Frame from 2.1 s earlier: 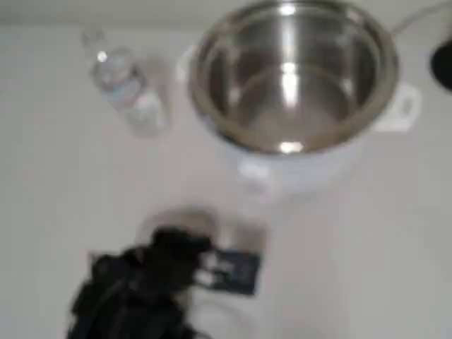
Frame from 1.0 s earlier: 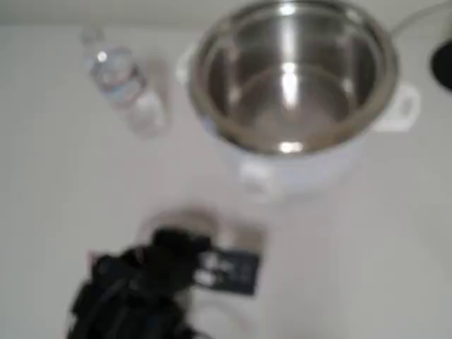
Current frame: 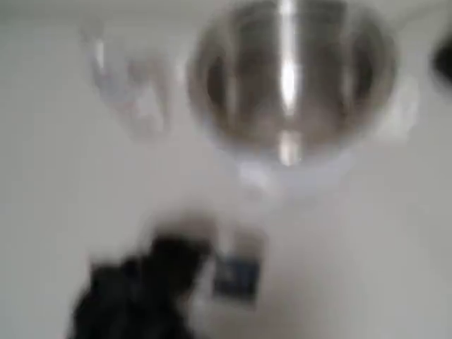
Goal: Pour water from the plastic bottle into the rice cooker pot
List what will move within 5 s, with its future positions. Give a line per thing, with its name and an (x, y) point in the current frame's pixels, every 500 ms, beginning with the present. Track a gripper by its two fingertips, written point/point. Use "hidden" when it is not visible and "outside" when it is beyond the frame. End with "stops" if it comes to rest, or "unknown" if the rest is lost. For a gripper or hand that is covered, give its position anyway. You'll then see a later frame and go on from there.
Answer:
clear plastic water bottle: (126, 88) (126, 88) (126, 88) (126, 88) (126, 88) (126, 88) (124, 87) (128, 84) (141, 80) (147, 68) (142, 44)
gripper: (209, 247)/(209, 247) (209, 247)/(209, 247) (203, 244)/(203, 242) (153, 198)/(133, 192) (139, 130)/(74, 129) (152, 103)/(92, 104) (154, 107)/(100, 112) (167, 92)/(118, 96) (171, 87)/(146, 89) (170, 84)/(158, 86) (156, 51)/(143, 52)

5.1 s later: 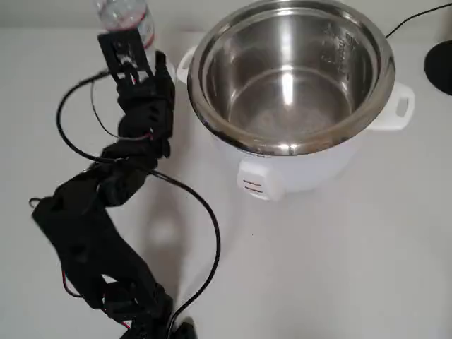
clear plastic water bottle: (141, 40) (128, 13) (145, 4) (169, 1) (194, 2) (216, 3) (220, 7) (220, 1) (226, 2) (232, 2) (235, 2)
gripper: (153, 44)/(139, 45) (133, 14)/(117, 13) outside (166, 7)/outside (168, 1)/outside outside outside outside outside outside outside

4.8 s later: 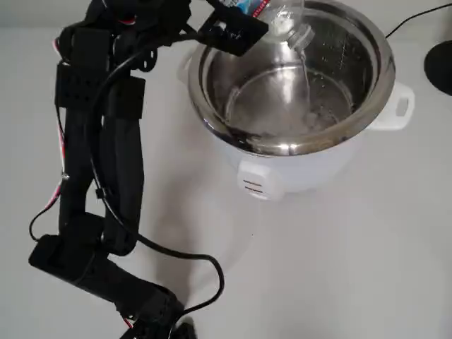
clear plastic water bottle: (234, 1) (237, 3) (241, 5) (247, 7) hidden hidden (95, 1) (107, 53) (113, 83) stops
gripper: outside outside outside outside outside outside outside (123, 77)/(108, 78) (138, 92)/(103, 96) (145, 81)/(101, 86) (125, 83)/(72, 86)

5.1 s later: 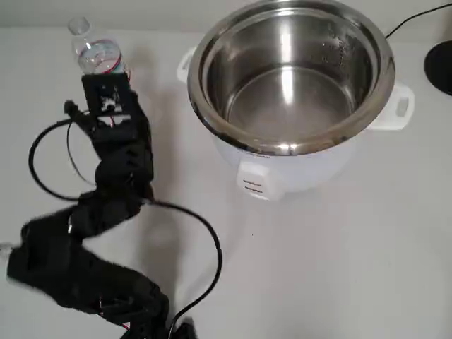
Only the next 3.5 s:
gripper: (125, 89)/(72, 91) (152, 116)/(118, 89) (181, 189)/(181, 188) (207, 230)/(207, 230) (210, 233)/(210, 233) stops

